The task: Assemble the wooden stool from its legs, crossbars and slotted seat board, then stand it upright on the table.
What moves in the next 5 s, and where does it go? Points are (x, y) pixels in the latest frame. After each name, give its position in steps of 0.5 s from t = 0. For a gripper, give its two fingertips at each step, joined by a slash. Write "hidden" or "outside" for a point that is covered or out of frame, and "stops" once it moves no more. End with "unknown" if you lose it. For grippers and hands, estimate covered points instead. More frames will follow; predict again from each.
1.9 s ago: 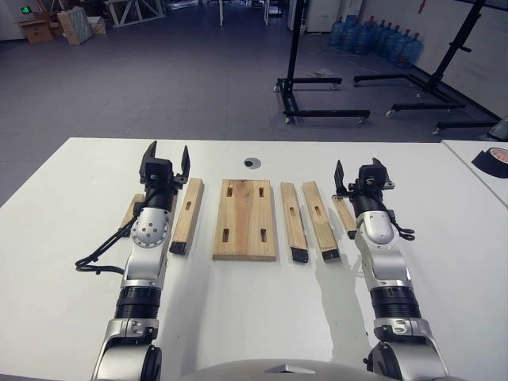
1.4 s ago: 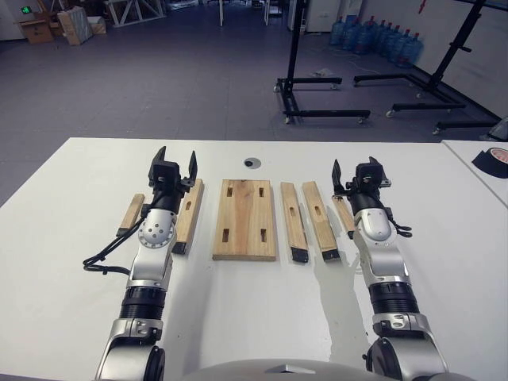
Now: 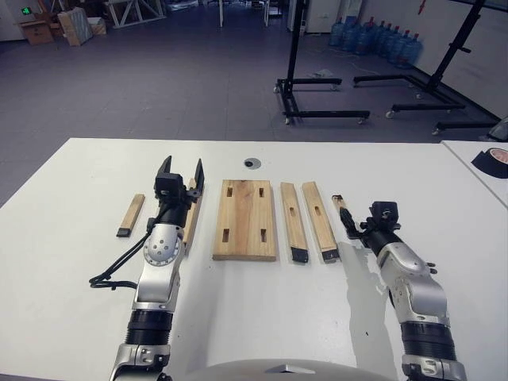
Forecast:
short wooden crossbar: (346, 217) (327, 199) (307, 182) (288, 165) (254, 178) (240, 181) (232, 181) (224, 182) (158, 175) (151, 190) (153, 193)
left gripper: (171, 156)/(200, 158) (188, 161)/(211, 161) (205, 166)/(221, 165) (221, 171)/(232, 168) (236, 166)/(244, 165) (228, 163)/(236, 162) (216, 161)/(225, 161) (204, 160)/(214, 160) (136, 150)/(147, 150) (135, 165)/(144, 165) (141, 168)/(149, 169)
right gripper: (341, 208)/(371, 206) (323, 197)/(347, 194) (305, 187)/(323, 181) (287, 176)/(299, 168) (260, 193)/(270, 182) (258, 197)/(268, 184) (261, 198)/(273, 183) (265, 198)/(279, 181) (289, 176)/(311, 167) stops

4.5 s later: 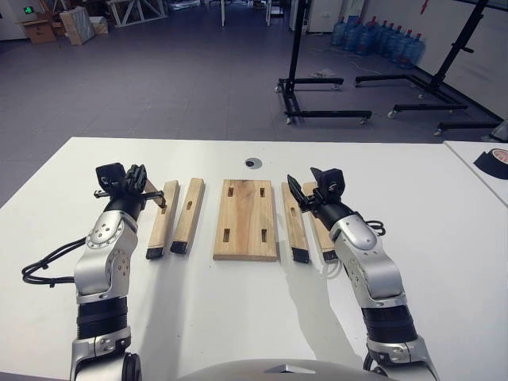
short wooden crossbar: (151, 190) (153, 193) (152, 197) (151, 202) stops
left gripper: (135, 165)/(144, 165) (141, 168)/(149, 169) (141, 175)/(149, 175) (141, 180)/(149, 180) (142, 180)/(152, 183) (123, 155)/(137, 151) (115, 125)/(126, 121) (141, 145)/(153, 144) (151, 145)/(169, 147) (150, 221)/(178, 221) (148, 228)/(170, 228)

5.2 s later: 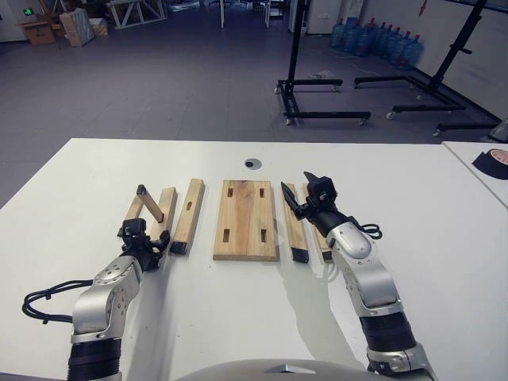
short wooden crossbar: (150, 204) (164, 192) (177, 180) (190, 173) (201, 183) (217, 176) (264, 132) (283, 109) (282, 108) (262, 138) (226, 191)
slotted wooden leg: (160, 229) (193, 214) (226, 199) (253, 190) (257, 206) (270, 200) (310, 156) (325, 132) (324, 132) (301, 154) (264, 194)
slotted wooden seat board: (245, 220) (245, 220) (245, 220) (245, 220) (245, 220) (245, 220) (245, 220) (245, 220) (241, 235) (235, 265) (233, 274)
left gripper: (148, 231)/(167, 231) (176, 223)/(193, 228) (205, 216)/(219, 225) (228, 212)/(241, 226) (232, 222)/(244, 237) (233, 221)/(244, 235) (221, 210)/(232, 225) (227, 236)/(238, 259) (225, 260)/(225, 291) (218, 292)/(211, 329) (215, 290)/(210, 327)
right gripper: (281, 182)/(304, 172) (278, 172)/(297, 163) (276, 163)/(291, 154) (270, 160)/(281, 154) (255, 179)/(261, 185) (270, 171)/(275, 177) (313, 135)/(316, 139) (330, 113)/(328, 118) (328, 113)/(326, 118) (301, 136)/(297, 145) (257, 177)/(253, 194)

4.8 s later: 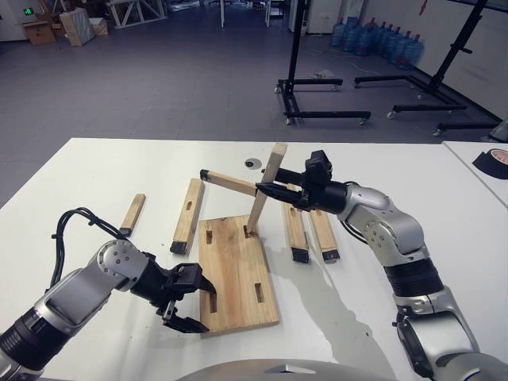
short wooden crossbar: (230, 183) (220, 203) (222, 206) (234, 214) (245, 209) stops
slotted wooden leg: (266, 188) (260, 202) (264, 202) (276, 208) (284, 206) stops
slotted wooden seat board: (233, 274) (233, 274) (231, 270) (240, 282) (243, 287) stops
left gripper: (216, 293)/(210, 330) (213, 287)/(210, 323) (215, 288)/(214, 325) (223, 298)/(221, 337) (225, 295)/(222, 336) (229, 294)/(225, 335) (230, 291)/(228, 331) (230, 291)/(228, 330) (234, 289)/(234, 328) stops
right gripper: (262, 171)/(256, 185) (251, 187)/(249, 208) (254, 190)/(256, 210) (267, 197)/(272, 217) (276, 193)/(280, 210) (275, 198)/(279, 215) (274, 197)/(277, 214) (275, 201)/(275, 221) (280, 209)/(274, 234) (273, 153)/(266, 176) (258, 137)/(248, 164)

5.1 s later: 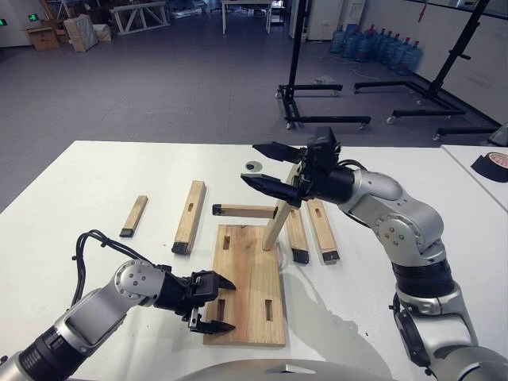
slotted wooden leg: (320, 221) (320, 221) (326, 197) (336, 158) (345, 118) (303, 119) (244, 193) (237, 221) (230, 208) (216, 197) (178, 200)
left gripper: (236, 289)/(236, 328) (233, 290)/(236, 329) (231, 271)/(238, 307) (230, 238)/(240, 269) (228, 206)/(241, 232) (232, 184)/(236, 206) (238, 180)/(233, 201) (244, 193)/(242, 213) (242, 189)/(244, 202) (226, 178)/(228, 191) (193, 190)/(195, 206)
right gripper: (252, 146)/(240, 175) (323, 161)/(337, 174) (350, 159)/(372, 165) (346, 147)/(366, 151) (343, 135)/(360, 137) (311, 164)/(324, 157) (272, 242)/(282, 219) (266, 259)/(275, 234) (260, 251)/(270, 227) (263, 251)/(275, 229) (268, 265)/(272, 239)

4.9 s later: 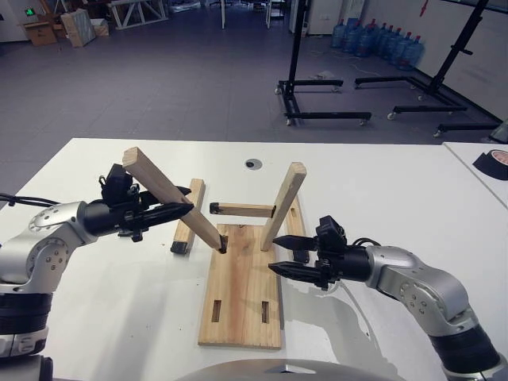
short wooden crossbar: (242, 210) (242, 210) (248, 212) (246, 216) (245, 217) (247, 216) (249, 217) (256, 222) (262, 229) (265, 232) (268, 236)
slotted wooden leg: (283, 206) (283, 206) (289, 208) (287, 212) (285, 213) (287, 213) (289, 213) (297, 219) (305, 227) (308, 230) (311, 233)
slotted wooden seat board: (242, 286) (242, 286) (249, 287) (248, 295) (249, 299) (251, 299) (253, 299) (256, 306) (260, 315) (260, 317) (261, 319)
slotted wooden leg: (175, 200) (187, 199) (199, 209) (199, 212) (199, 212) (204, 211) (208, 212) (214, 216) (221, 221) (224, 224) (228, 226)
left gripper: (191, 190)/(194, 206) (198, 190)/(202, 206) (214, 201)/(215, 220) (213, 205)/(213, 223) (213, 206)/(212, 222) (218, 205)/(216, 220) (222, 207)/(221, 222) (228, 211)/(227, 228) (235, 216)/(233, 234) (238, 220)/(236, 238) (242, 223)/(240, 241)
right gripper: (268, 266)/(272, 240) (267, 260)/(271, 235) (268, 271)/(275, 246) (267, 274)/(273, 249) (266, 274)/(271, 248) (263, 272)/(269, 245) (251, 235)/(260, 206) (227, 179)/(243, 145) (207, 155)/(224, 117) (199, 174)/(208, 133) (191, 194)/(191, 149)

